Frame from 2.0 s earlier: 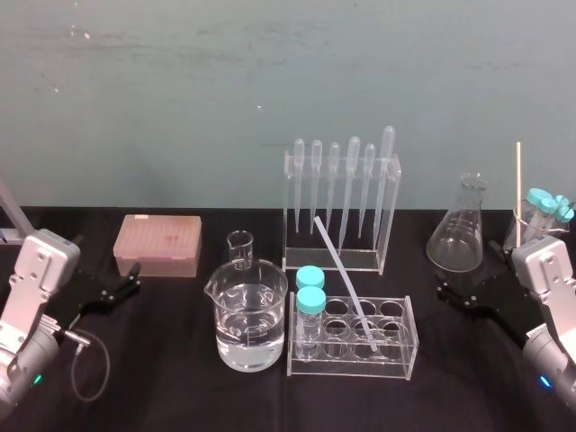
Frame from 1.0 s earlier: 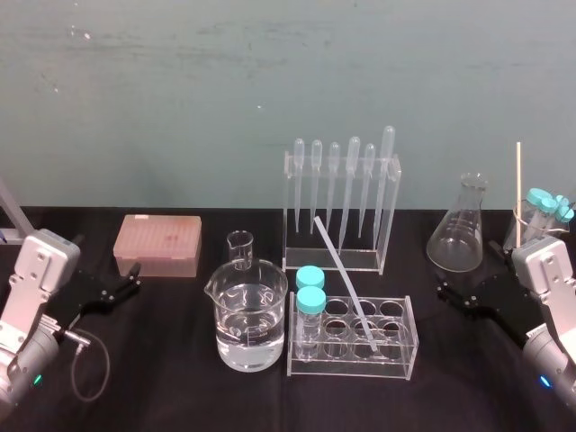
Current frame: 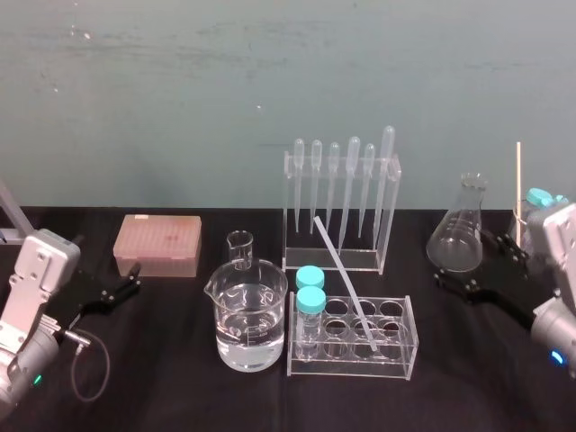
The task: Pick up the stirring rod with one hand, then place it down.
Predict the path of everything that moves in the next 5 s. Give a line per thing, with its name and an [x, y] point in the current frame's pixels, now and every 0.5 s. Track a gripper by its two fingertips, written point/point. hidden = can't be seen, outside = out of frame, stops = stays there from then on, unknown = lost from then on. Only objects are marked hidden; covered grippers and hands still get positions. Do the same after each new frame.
translucent white stirring rod: [347, 283] [347, 283] [347, 283] [347, 283] [347, 283] [347, 283] [348, 279] [359, 257] [389, 206] [416, 150] [423, 151]
robot's right gripper: [431, 259]/[477, 234] [356, 266]/[389, 236] [310, 261]/[342, 231] [297, 257]/[329, 228] [300, 254]/[326, 231] [309, 247]/[320, 237] [316, 243]/[318, 241] [334, 220]/[338, 217] [383, 144]/[387, 141] [411, 97]/[415, 95] [415, 102]/[419, 99]

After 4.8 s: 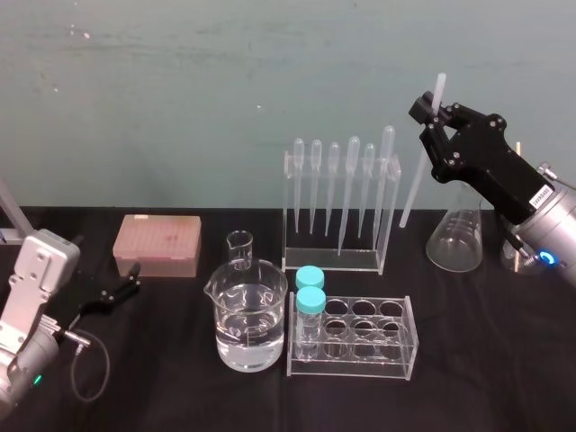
translucent white stirring rod: [424, 150] [422, 153] [420, 156] [418, 160] [417, 162] [413, 167] [399, 204] [383, 232] [374, 246] [367, 251] [361, 266]
robot's right gripper: [415, 101]/[419, 98] [413, 104]/[417, 101] [409, 107]/[413, 104] [408, 111]/[412, 108] [407, 113]/[410, 110] [404, 117]/[408, 114] [382, 154]/[386, 151] [371, 191]/[374, 188] [360, 202]/[363, 200] [354, 208]/[357, 206] [344, 225]/[347, 222]

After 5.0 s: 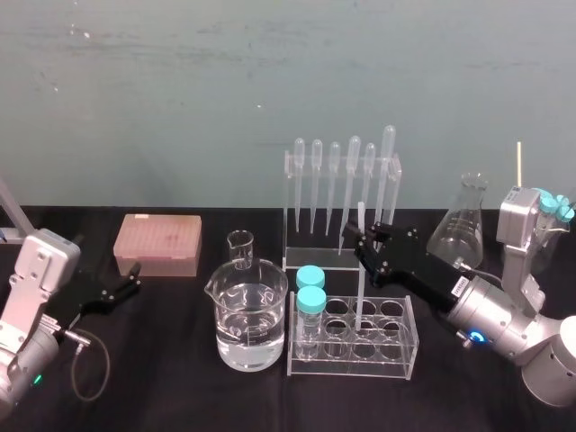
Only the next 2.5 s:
translucent white stirring rod: [361, 266] [357, 272] [353, 278] [351, 282] stops
robot's right gripper: [344, 225]/[347, 222] [343, 240]/[346, 237] [339, 241]/[348, 233] [329, 247]/[353, 225] [370, 244]/[411, 221] [438, 264]/[487, 251]

